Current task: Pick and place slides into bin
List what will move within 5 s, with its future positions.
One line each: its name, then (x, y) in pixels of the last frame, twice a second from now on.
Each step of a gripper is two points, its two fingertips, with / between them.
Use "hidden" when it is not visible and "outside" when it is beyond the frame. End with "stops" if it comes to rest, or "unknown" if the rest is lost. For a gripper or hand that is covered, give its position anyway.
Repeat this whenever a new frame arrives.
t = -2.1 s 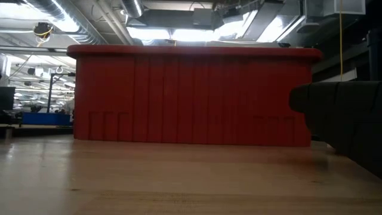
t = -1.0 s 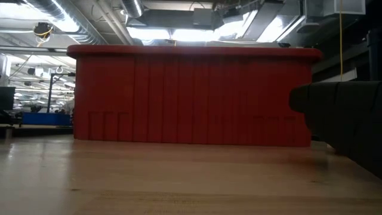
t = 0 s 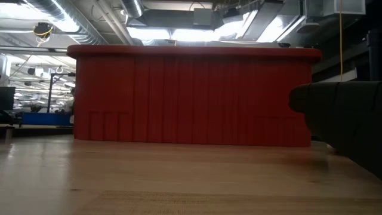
black slide sandal: (349, 121) (349, 121) (349, 121) (349, 121) (349, 121) (349, 121) (349, 122) (349, 122) (333, 92) (317, 61) (301, 31)

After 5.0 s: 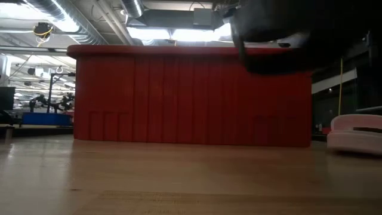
black slide sandal: (301, 31) (315, 9) hidden hidden hidden hidden hidden hidden (249, 3) (236, 6) (228, 11)

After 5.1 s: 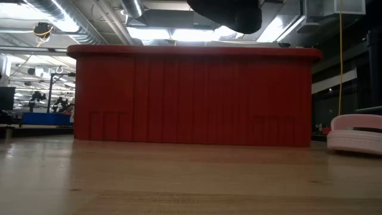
black slide sandal: (227, 12) (227, 21) (235, 36) hidden hidden hidden hidden hidden hidden hidden hidden
black robot gripper: outside (242, 19)/(247, 20) (245, 43)/(250, 43) (253, 70)/(258, 70) (250, 82)/(254, 82) (251, 92)/(255, 92) (253, 101)/(258, 101) (252, 102)/(257, 102) (247, 100)/(254, 100) (245, 93)/(253, 94) (245, 87)/(252, 91)

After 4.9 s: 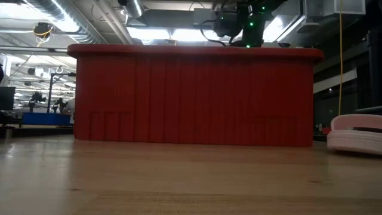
black robot gripper: (244, 87)/(251, 90) (249, 91)/(257, 94) (254, 96)/(261, 99) (248, 108)/(255, 111) (244, 114)/(250, 116) (245, 109)/(250, 110) (246, 100)/(251, 102) (239, 111)/(244, 112) (232, 112)/(237, 113) (227, 100)/(232, 101) (225, 83)/(230, 83)

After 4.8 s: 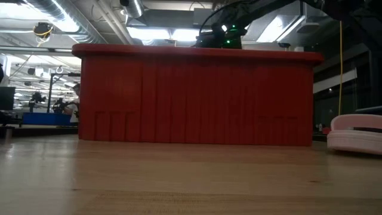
black robot gripper: (226, 95)/(231, 96) (224, 66)/(228, 65) (223, 48)/(226, 47) outside outside outside outside outside outside outside outside

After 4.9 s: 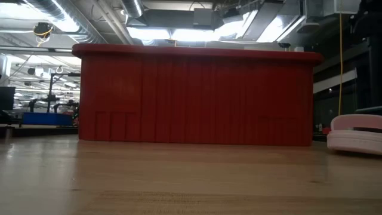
pink slide sandal: (359, 135) (359, 135) (359, 135) (360, 134) (354, 125) (320, 82) (286, 38) (210, 12) (182, 4) (193, 5) (199, 7)
black robot gripper: outside outside (378, 122)/(350, 73) (376, 126)/(339, 83) (378, 128)/(334, 89) outside outside outside outside outside outside

